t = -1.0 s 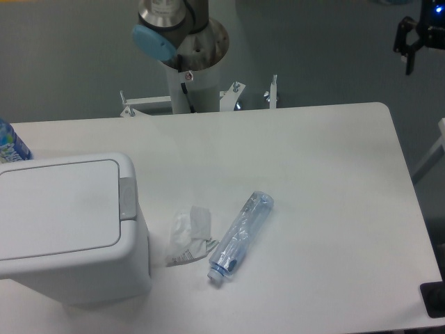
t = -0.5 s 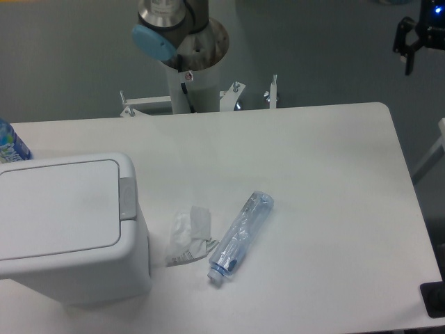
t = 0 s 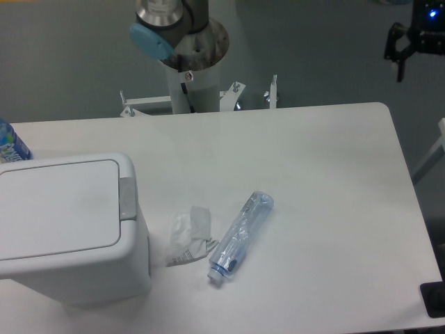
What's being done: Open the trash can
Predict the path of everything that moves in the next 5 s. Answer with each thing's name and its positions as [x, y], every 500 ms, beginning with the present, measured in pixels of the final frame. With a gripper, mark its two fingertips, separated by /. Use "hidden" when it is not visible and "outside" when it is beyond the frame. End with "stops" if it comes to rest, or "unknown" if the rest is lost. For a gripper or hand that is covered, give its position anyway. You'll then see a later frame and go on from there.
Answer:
white trash can lid: [57, 208] [57, 208] [57, 208] [57, 208] [57, 208] [57, 208] [57, 208] [33, 208] [9, 207] [4, 207] [4, 207]
gripper: outside/[405, 77] [417, 113]/[363, 110] [341, 156]/[287, 159] [256, 185]/[202, 189] [194, 202]/[141, 201] [184, 207]/[132, 206] [183, 207]/[132, 207] [184, 209]/[133, 209] [184, 209]/[134, 209] [200, 210]/[141, 208] [337, 178]/[282, 193]

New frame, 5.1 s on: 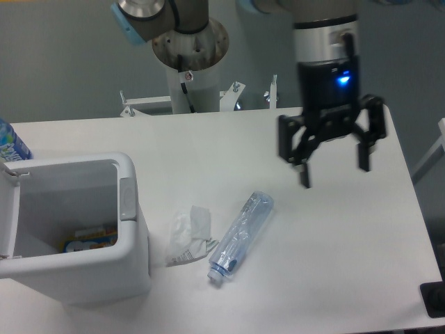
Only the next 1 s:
gripper: [360, 170]/[306, 186] [432, 141]/[374, 154] [436, 132]/[380, 135]

